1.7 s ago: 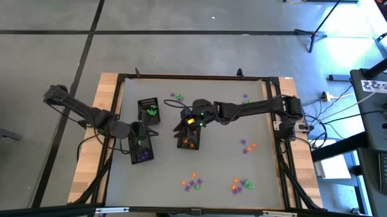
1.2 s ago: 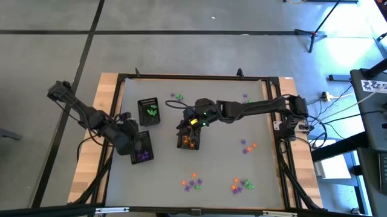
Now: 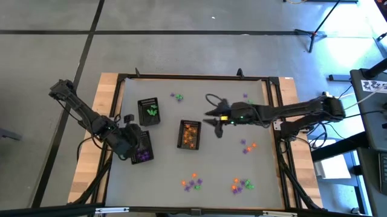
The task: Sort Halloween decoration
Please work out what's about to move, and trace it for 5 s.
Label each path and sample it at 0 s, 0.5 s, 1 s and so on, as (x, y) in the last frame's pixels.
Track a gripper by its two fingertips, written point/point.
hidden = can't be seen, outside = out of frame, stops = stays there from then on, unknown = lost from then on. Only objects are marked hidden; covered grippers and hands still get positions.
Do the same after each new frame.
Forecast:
robot's left gripper: (145, 134)/(145, 139) (155, 136)/(154, 141) (156, 127)/(155, 133) stops
robot's right gripper: (203, 120)/(205, 114) (228, 105)/(233, 101) (244, 95)/(249, 94) (245, 100)/(251, 99) (246, 103)/(249, 102) (246, 102)/(246, 102) (246, 96)/(247, 95) (243, 98)/(248, 97) (244, 97)/(245, 97) (224, 98)/(224, 98) (199, 108)/(199, 108)

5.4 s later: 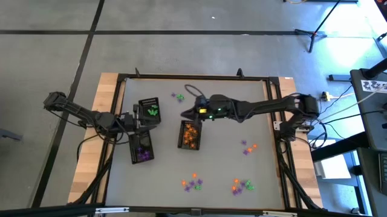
robot's left gripper: (156, 121)/(156, 126) (151, 114)/(152, 119) (144, 104)/(147, 108) (145, 105)/(147, 109) (147, 109)/(149, 114) (148, 112)/(150, 117) (147, 108)/(149, 112) (150, 111)/(151, 115) (158, 97)/(160, 101) (172, 88)/(174, 92) (179, 93)/(180, 96)
robot's right gripper: (181, 115)/(181, 114) (158, 139)/(158, 139) (146, 147)/(146, 145) (150, 152)/(150, 143) (171, 120)/(173, 113) (182, 115)/(185, 108) (191, 101)/(195, 97) (184, 115)/(186, 109) (190, 120)/(192, 113) (200, 116)/(201, 108) (201, 117)/(202, 109)

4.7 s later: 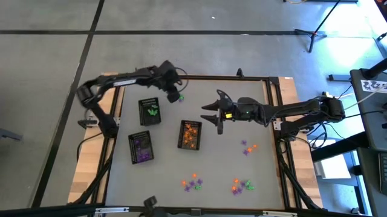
robot's left gripper: (176, 88)/(178, 91) (178, 94)/(179, 97) (179, 98)/(179, 99) (177, 94)/(177, 94) (150, 101)/(150, 101) (144, 106)/(144, 109) (167, 97)/(168, 102) (179, 97)/(181, 101) (182, 99)/(184, 102) (183, 101)/(184, 102) (177, 95)/(177, 95)

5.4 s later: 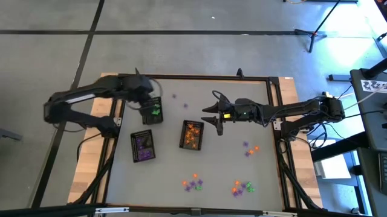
purple toy spider: (174, 96) (174, 96) (174, 96) hidden hidden hidden hidden hidden hidden hidden (141, 147)
robot's left gripper: (150, 97)/(150, 97) (141, 104)/(142, 107) (159, 94)/(162, 99) (173, 93)/(175, 98) (175, 94)/(178, 98) (174, 96)/(175, 97) (172, 96)/(172, 96) (146, 113)/(146, 113) (136, 136)/(136, 136) (137, 139)/(137, 139) (140, 138)/(140, 140)

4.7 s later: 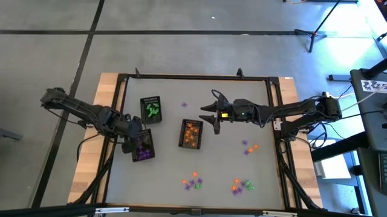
robot's left gripper: (137, 138)/(137, 139) (141, 138)/(142, 141) (160, 120)/(161, 124) (175, 103)/(176, 107) (177, 102)/(179, 105) (178, 105)/(179, 108) (183, 106)/(184, 109) (183, 107)/(184, 110) (184, 105)/(184, 105) (176, 106)/(176, 106) (184, 107)/(184, 107)

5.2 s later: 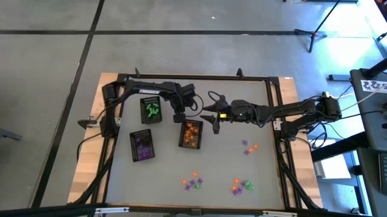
robot's left gripper: (182, 111)/(182, 111) (178, 109)/(178, 109) (171, 111)/(171, 111) (176, 103)/(176, 103) (176, 113)/(176, 113) (175, 100)/(175, 101) (180, 95)/(181, 104) (183, 95)/(185, 103) (182, 102)/(184, 109) (184, 105)/(185, 106) (180, 98)/(180, 98)

